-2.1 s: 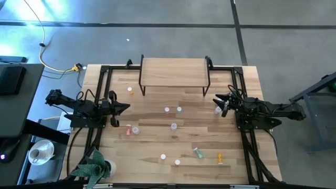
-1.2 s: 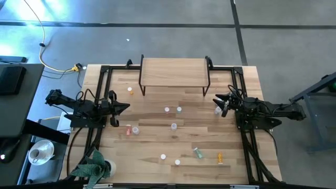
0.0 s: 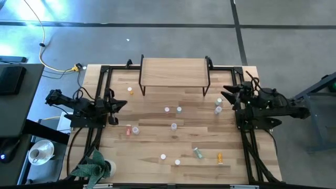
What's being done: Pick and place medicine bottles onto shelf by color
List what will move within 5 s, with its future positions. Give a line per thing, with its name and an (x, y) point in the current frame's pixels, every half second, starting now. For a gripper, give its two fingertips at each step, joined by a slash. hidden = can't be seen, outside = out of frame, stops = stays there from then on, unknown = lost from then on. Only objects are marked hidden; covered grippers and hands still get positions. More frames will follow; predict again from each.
white medicine bottle: (218, 110) (218, 110) (218, 110) hidden hidden hidden hidden hidden hidden (208, 51) hidden
robot's left gripper: (127, 102)/(127, 102) (126, 99)/(126, 99) (123, 97)/(123, 97) (122, 96)/(122, 96) (123, 96)/(123, 96) (122, 96)/(122, 96) (123, 96)/(123, 96) (124, 97)/(124, 97) (126, 99)/(126, 99) stops
robot's right gripper: (220, 92)/(222, 87) (218, 101)/(223, 98) (218, 107)/(224, 104) (217, 110)/(224, 107) (215, 111)/(223, 109) (216, 111)/(222, 109) (217, 111)/(221, 110) (201, 113)/(204, 111) (194, 81)/(198, 78) (209, 49)/(213, 48) (200, 59)/(204, 58)

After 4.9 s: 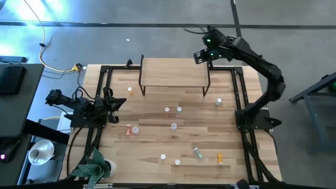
robot's left gripper: (127, 100)/(127, 100) (127, 100)/(127, 100) (127, 100)/(127, 100) (127, 100)/(127, 100) (127, 100)/(127, 101) (127, 97)/(128, 103) (125, 92)/(128, 99) (121, 85)/(125, 91) (128, 83)/(132, 89) (123, 80)/(128, 84) (125, 85)/(131, 88)
robot's right gripper: (201, 56)/(205, 55) (197, 64)/(201, 62) (195, 66)/(198, 64) (194, 66)/(199, 63) (195, 63)/(200, 60) (200, 80)/(204, 75) (196, 97)/(200, 92) (189, 103)/(192, 97) (189, 106)/(192, 100) stops

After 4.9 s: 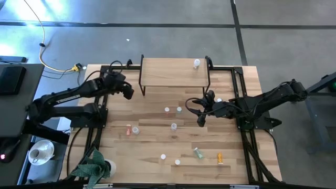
robot's left gripper: (125, 84)/(130, 87) (126, 87)/(132, 90) (128, 87)/(133, 90) (127, 87)/(133, 90) (129, 89)/(132, 90) (127, 82)/(130, 83) (132, 63)/(135, 65) (146, 54)/(149, 56) (147, 60)/(150, 62) (149, 60)/(152, 62) (148, 58)/(153, 62)

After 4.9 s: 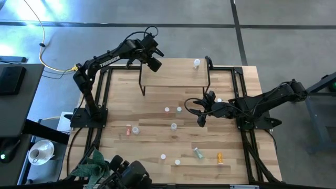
robot's left gripper: (148, 59)/(152, 63) (148, 57)/(153, 62) (153, 70)/(155, 76) (151, 84)/(153, 90) (150, 95)/(152, 101) (147, 96)/(148, 101) stops
robot's right gripper: (190, 109)/(193, 103) (190, 109)/(193, 103) (190, 109)/(193, 103) (190, 110)/(193, 103) (183, 109)/(186, 102) (173, 103)/(175, 96) (167, 109)/(168, 102) (166, 112)/(166, 105) (166, 112)/(166, 106) (166, 113)/(167, 107) (166, 112)/(167, 109)

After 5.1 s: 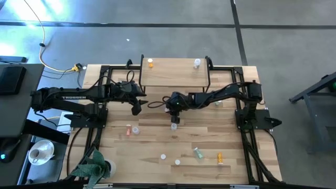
pink medicine bottle: (167, 111) (167, 98) (175, 60) (181, 60) (183, 62) (184, 65) stops
robot's left gripper: (146, 96)/(148, 101) (146, 96)/(148, 101) (146, 96)/(148, 101) (146, 96)/(148, 101) (146, 96)/(148, 101) (146, 96)/(148, 101) (146, 96)/(148, 101) (146, 97)/(147, 102) (146, 97)/(148, 103) (149, 96)/(151, 104) (160, 100)/(160, 108)
robot's right gripper: (166, 113)/(166, 110) (166, 98)/(166, 95) (173, 60)/(175, 57) (184, 56)/(186, 54) (182, 64)/(184, 62) (182, 66)/(184, 64) (181, 67)/(185, 64) (182, 67)/(186, 63) (183, 85)/(186, 79) (186, 102)/(188, 95) (187, 105)/(190, 99)

